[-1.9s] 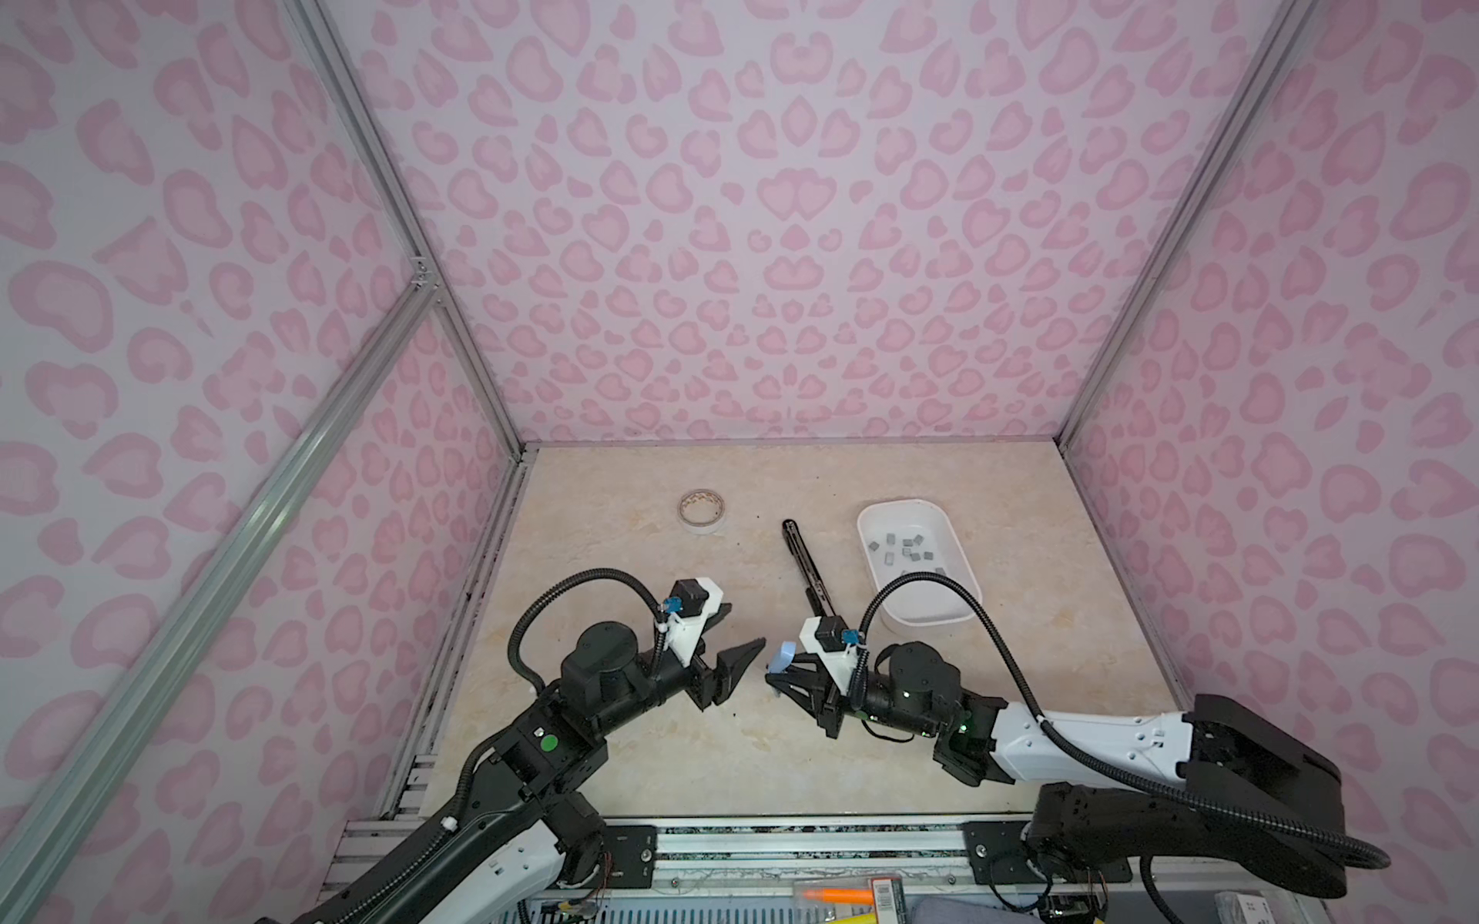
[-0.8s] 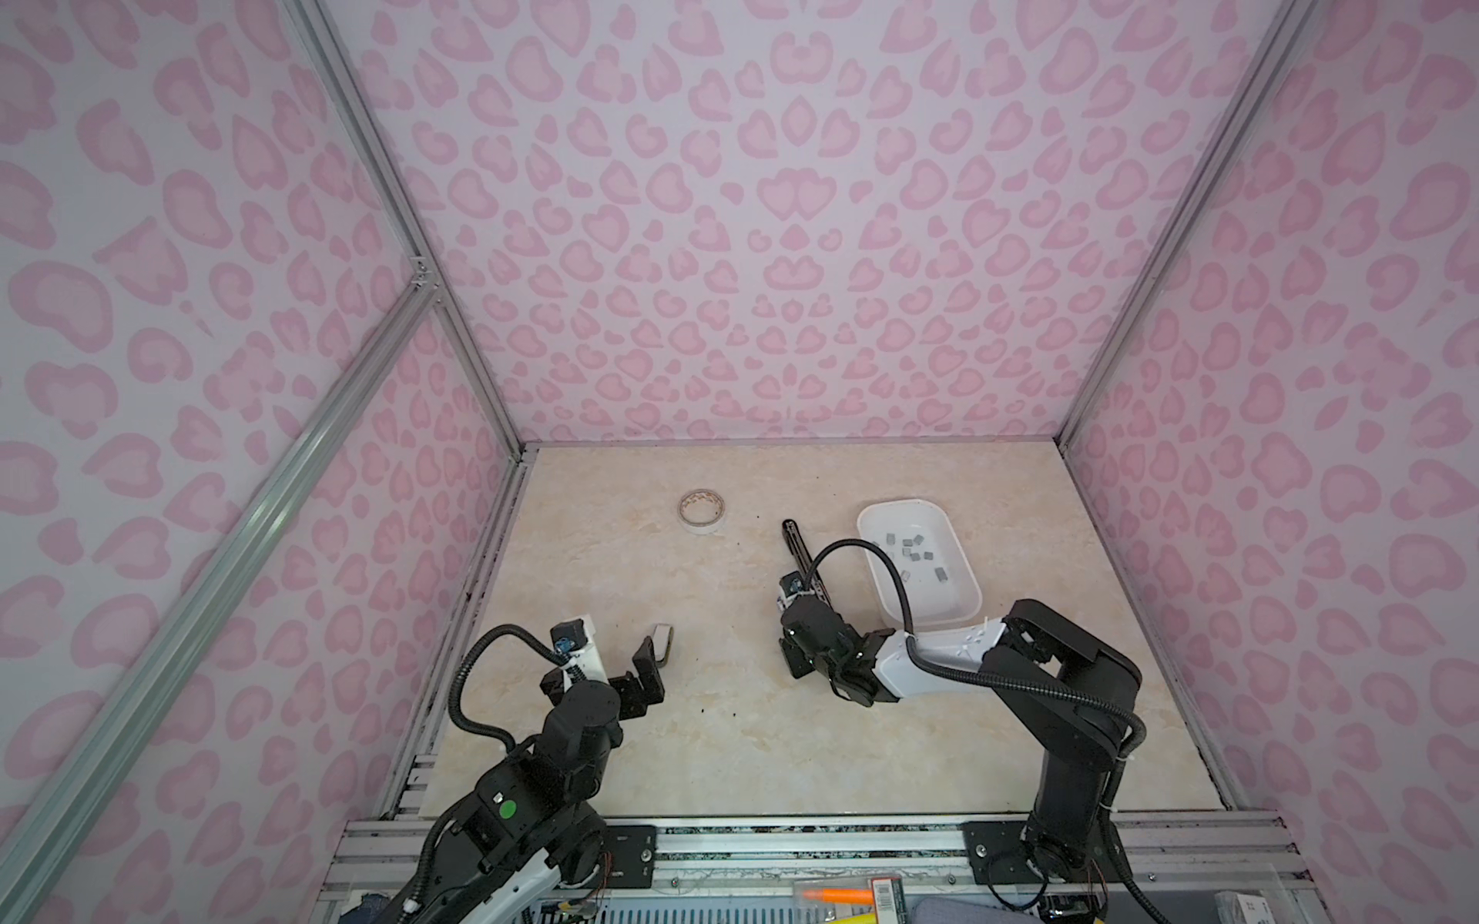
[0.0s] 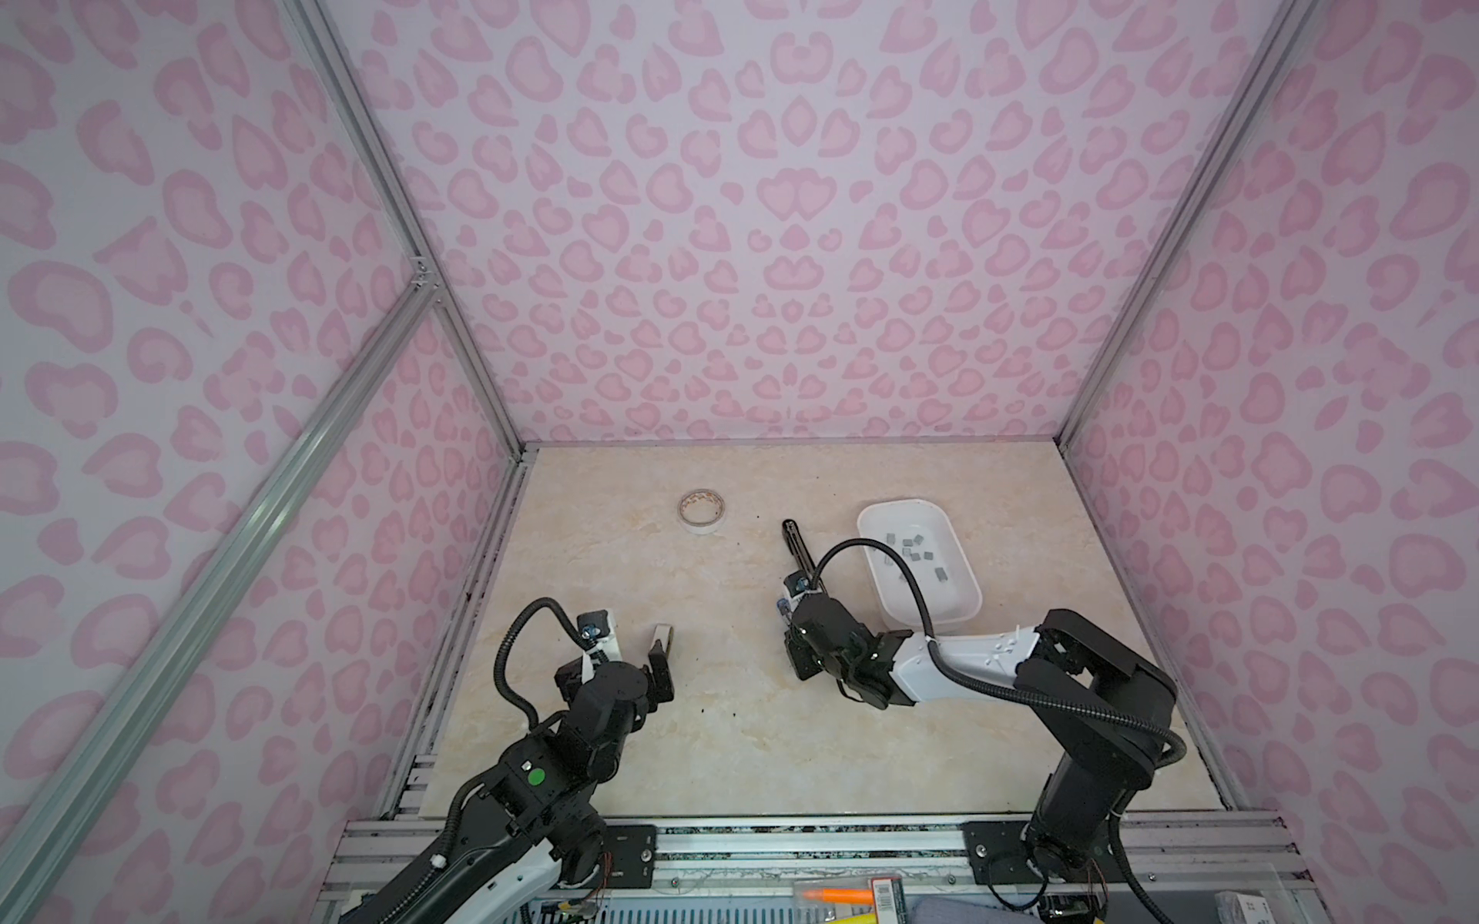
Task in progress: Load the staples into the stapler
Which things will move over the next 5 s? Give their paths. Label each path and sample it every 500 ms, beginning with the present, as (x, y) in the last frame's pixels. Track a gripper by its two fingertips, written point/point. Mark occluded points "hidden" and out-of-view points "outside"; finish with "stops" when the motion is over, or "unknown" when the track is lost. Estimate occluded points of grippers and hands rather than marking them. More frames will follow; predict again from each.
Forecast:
small beige stapler: (661, 644) (661, 644) hidden hidden hidden hidden hidden (679, 640) (684, 634) (689, 628) hidden
robot's left gripper: (594, 653)/(659, 643) (602, 648)/(667, 640) (613, 644)/(677, 640) (632, 645)/(695, 639) (659, 657)/(710, 652) (701, 649)/(744, 647) (653, 607)/(711, 602) (585, 608)/(646, 593) (587, 615)/(649, 604) (616, 615)/(676, 608) (654, 609)/(701, 605)
robot's right gripper: (786, 636)/(805, 626) (783, 626)/(792, 622) (788, 622)/(795, 618) (797, 636)/(812, 627) (789, 645)/(804, 634) (788, 645)/(803, 634) (764, 665)/(779, 650) (693, 677)/(711, 652) (687, 635)/(703, 620) (690, 621)/(706, 607) (727, 624)/(745, 609)

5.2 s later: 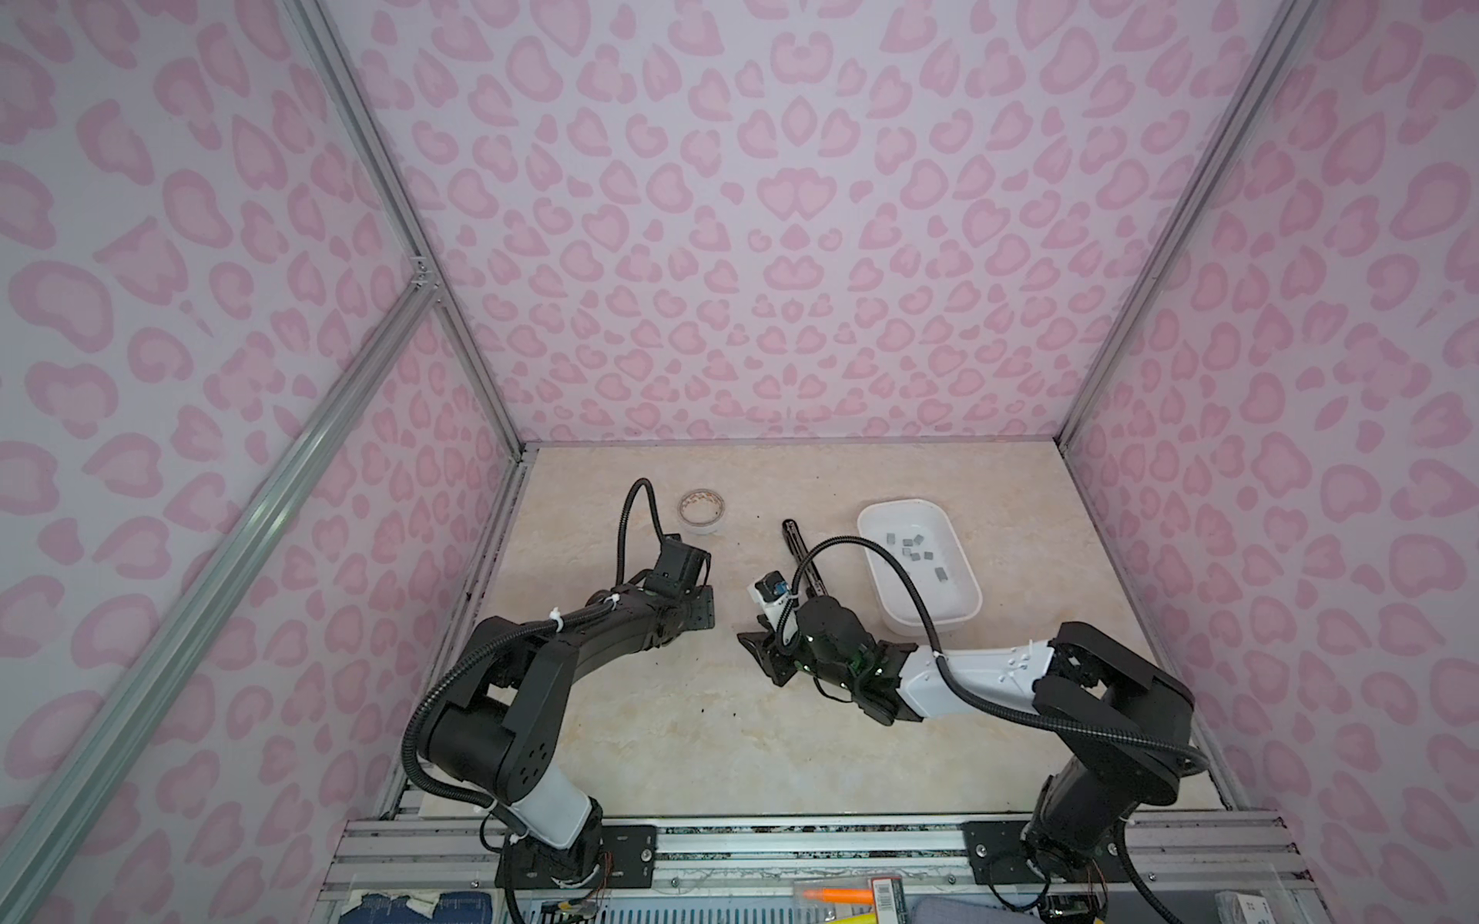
robot's left gripper: (663, 608)/(705, 605) (672, 617)/(710, 615) (666, 625)/(700, 622) (669, 625)/(695, 623) (671, 627)/(688, 626) (674, 628)/(684, 627) (719, 608)/(732, 612) (775, 643)/(785, 654) (777, 649)/(786, 660) (775, 648)/(785, 660) (770, 632)/(781, 643)
robot's right gripper: (738, 637)/(756, 621) (745, 648)/(765, 629) (750, 647)/(770, 628) (754, 657)/(774, 637) (757, 661)/(777, 642) (760, 661)/(780, 642) (812, 644)/(816, 641) (806, 630)/(808, 629) (792, 633)/(794, 632) (786, 642)/(795, 634) (783, 667)/(792, 657)

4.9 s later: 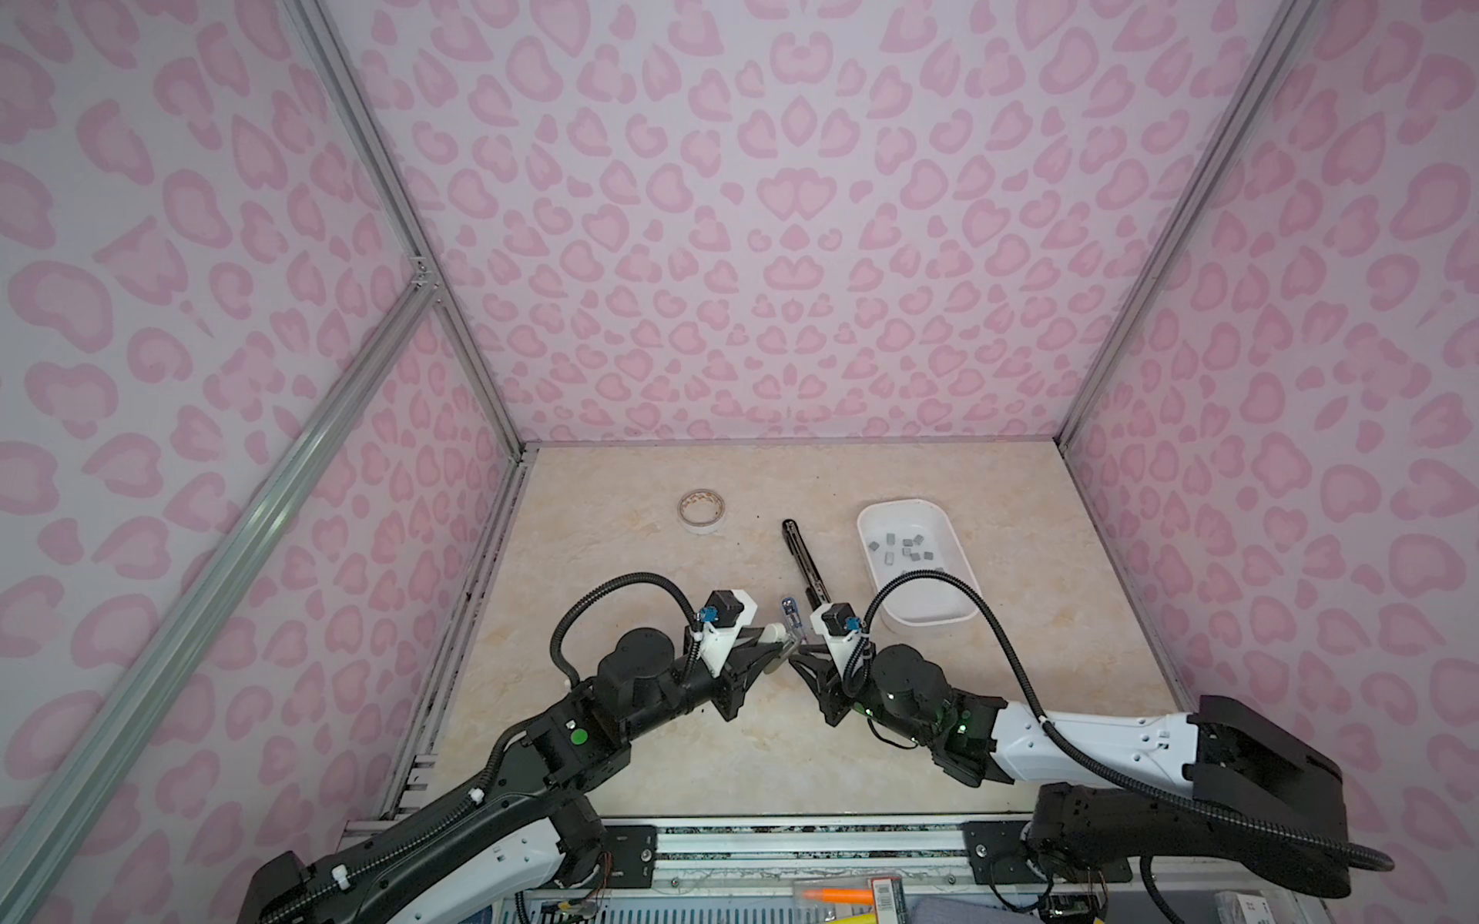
small beige stapler: (770, 640) (768, 643) (768, 646) (769, 650) (778, 663) (788, 677) (789, 685) (790, 692) (790, 688) (785, 666) hidden
robot's left gripper: (771, 633)/(781, 645) (765, 630)/(775, 641) (773, 644)/(782, 656) (759, 623)/(770, 635) (769, 618)/(779, 630) (797, 667)/(803, 684) (799, 681)/(803, 699) (797, 683)/(801, 701) (773, 636)/(797, 688) (599, 602)/(670, 600) (560, 637)/(629, 619)
robot's right gripper: (788, 659)/(797, 651) (805, 659)/(808, 655) (783, 629)/(784, 628) (767, 650)/(768, 649) (785, 670)/(802, 645) (791, 716)/(797, 669) (776, 719)/(776, 696) (769, 726)/(769, 699) (771, 708)/(773, 692) (775, 659)/(784, 650) (756, 646)/(767, 640)

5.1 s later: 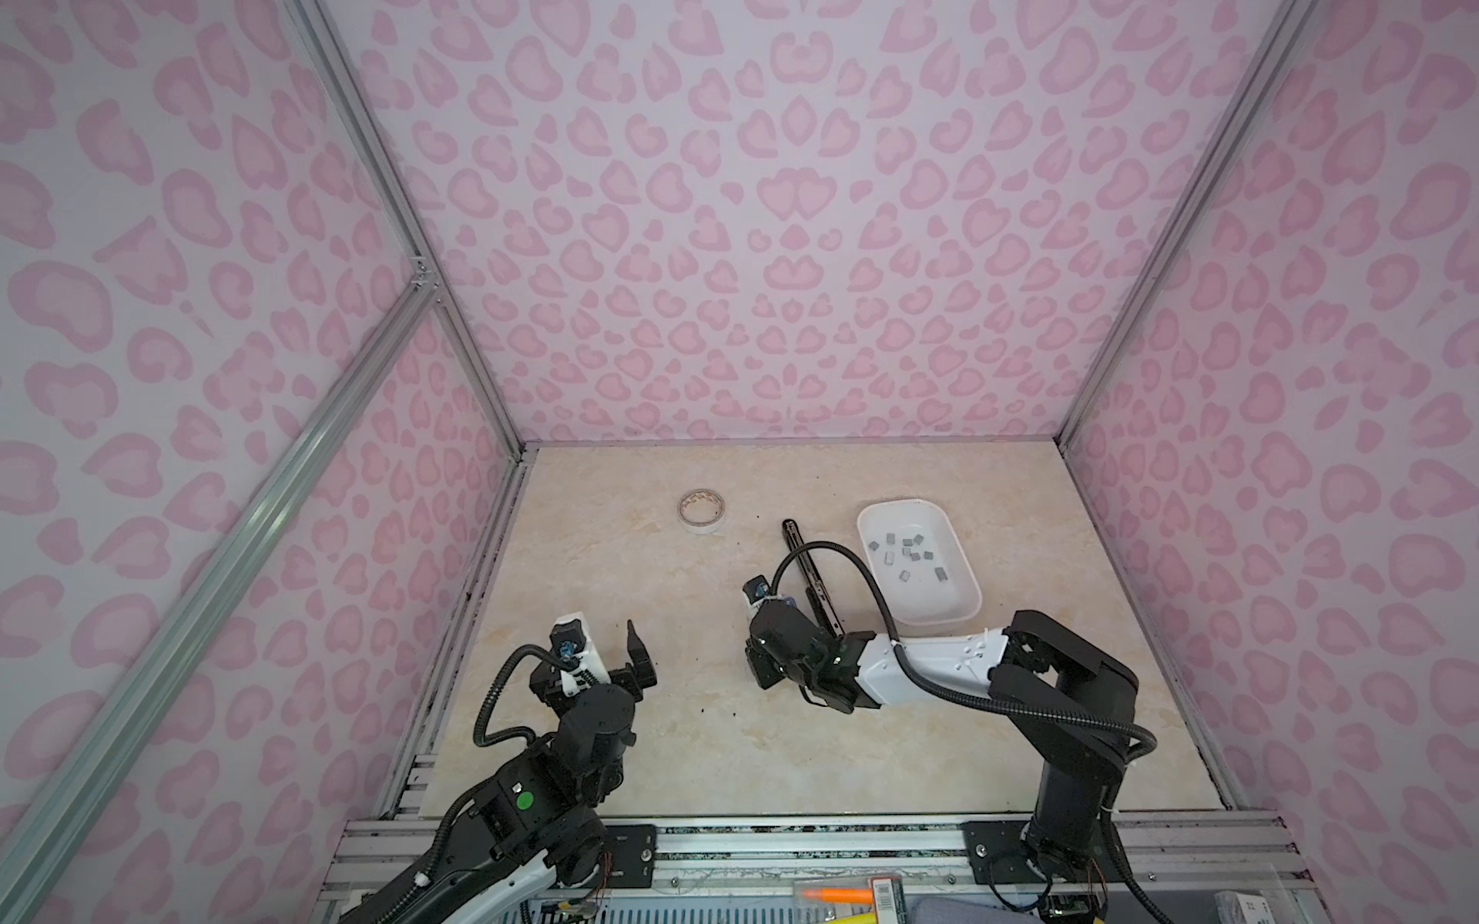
robot's left gripper: (561, 641)/(630, 623) (568, 642)/(636, 625) (573, 640)/(641, 625) (578, 636)/(646, 622) (581, 583)/(642, 569) (594, 563)/(651, 551) stops
robot's right gripper: (751, 642)/(762, 636) (758, 639)/(770, 632) (764, 646)/(782, 636) (777, 615)/(806, 601) (885, 534)/(912, 532) (898, 516)/(919, 517) (883, 524)/(901, 524) (879, 530)/(897, 531) stops

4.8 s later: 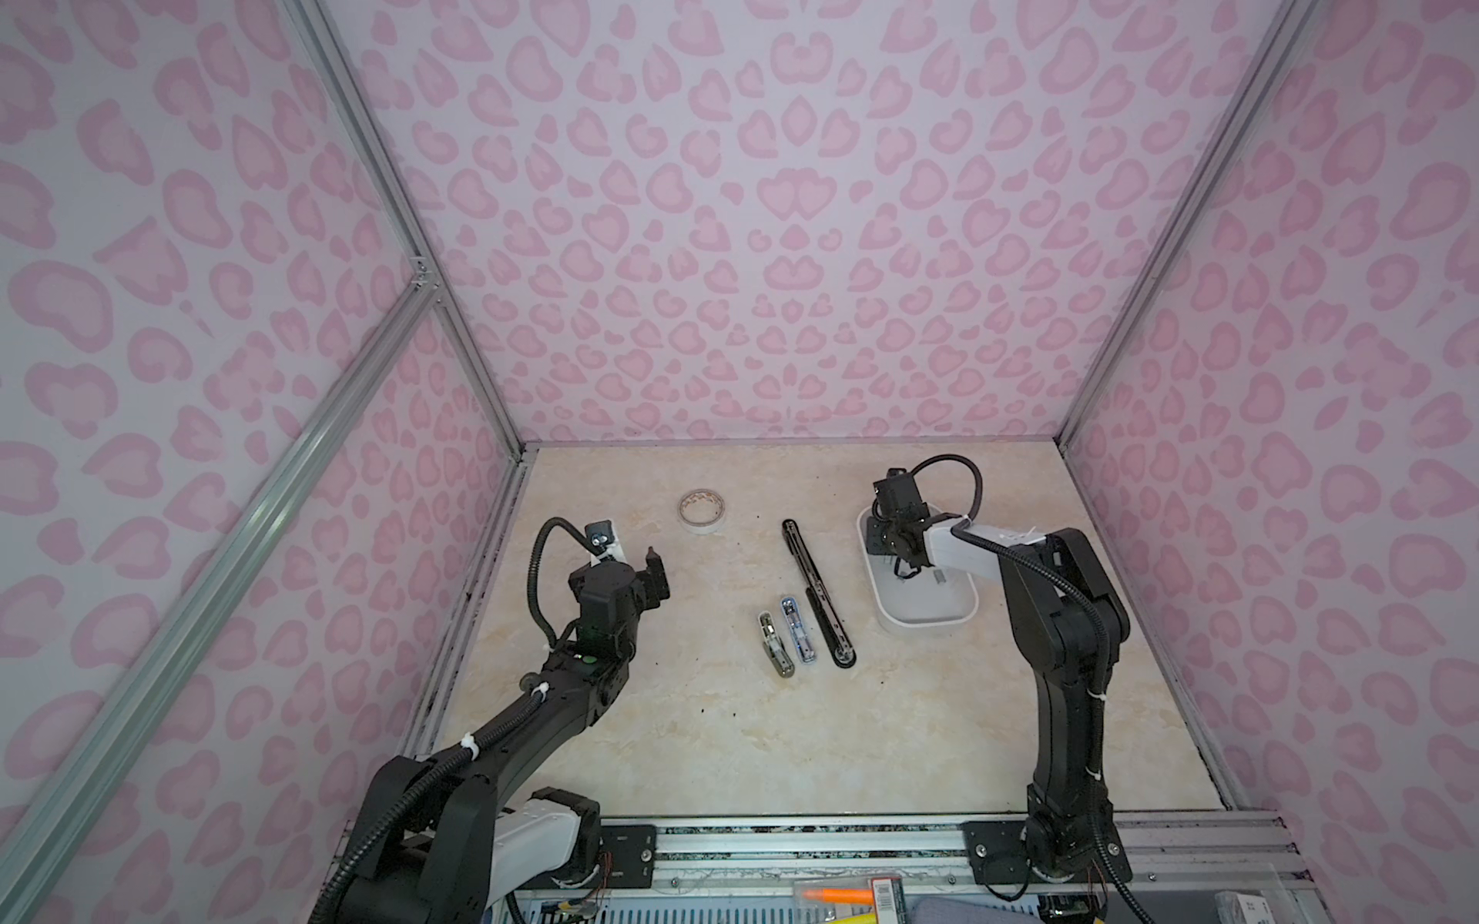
robot's left gripper: (598, 561)/(651, 550) (597, 562)/(651, 551) (614, 567)/(672, 563) (626, 590)/(682, 592) (633, 624)/(685, 629) stops
robot's right gripper: (882, 534)/(888, 534) (887, 528)/(892, 528) (888, 547)/(893, 546) (846, 605)/(851, 603) (822, 604)/(827, 602) (831, 631)/(836, 629) stops

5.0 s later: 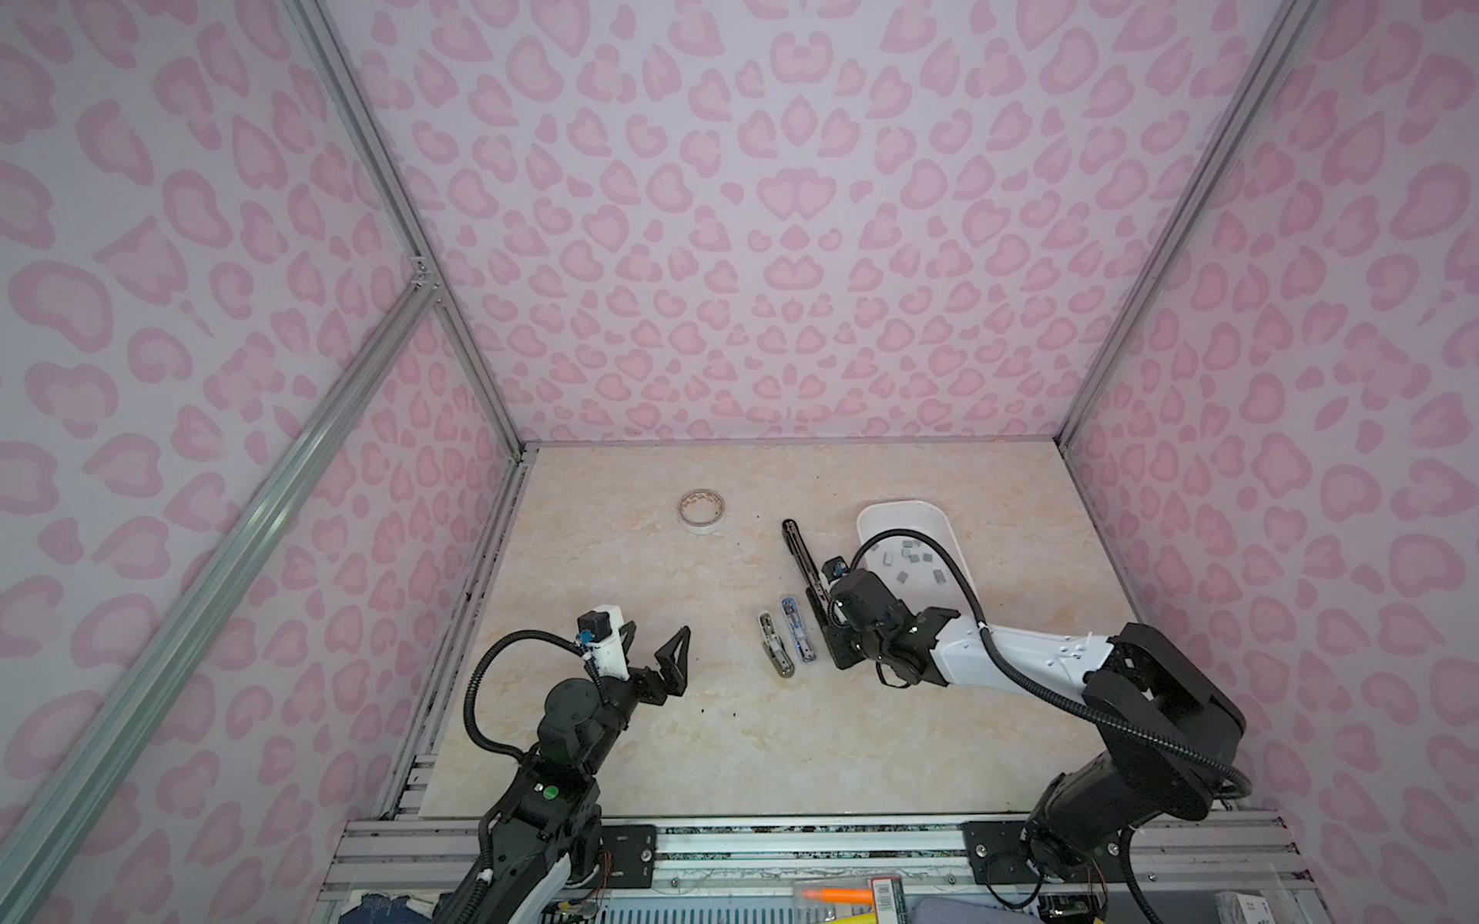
robot's left gripper: (634, 624)/(687, 629) (634, 624)/(687, 629) (634, 624)/(686, 629) (634, 624)/(686, 629) (634, 624)/(686, 629) (632, 624)/(685, 628) (632, 625)/(685, 629) (629, 624)/(682, 626) (588, 603)/(649, 592) (580, 584)/(642, 570) (583, 583)/(645, 569)
robot's right gripper: (833, 629)/(838, 627) (835, 626)/(839, 624) (835, 627)/(839, 625) (833, 627)/(838, 625) (833, 627)/(837, 625) (838, 636)/(842, 634) (839, 642)/(849, 637) (848, 617)/(864, 611) (907, 537)/(930, 537) (908, 568)/(928, 568) (889, 549)/(908, 548)

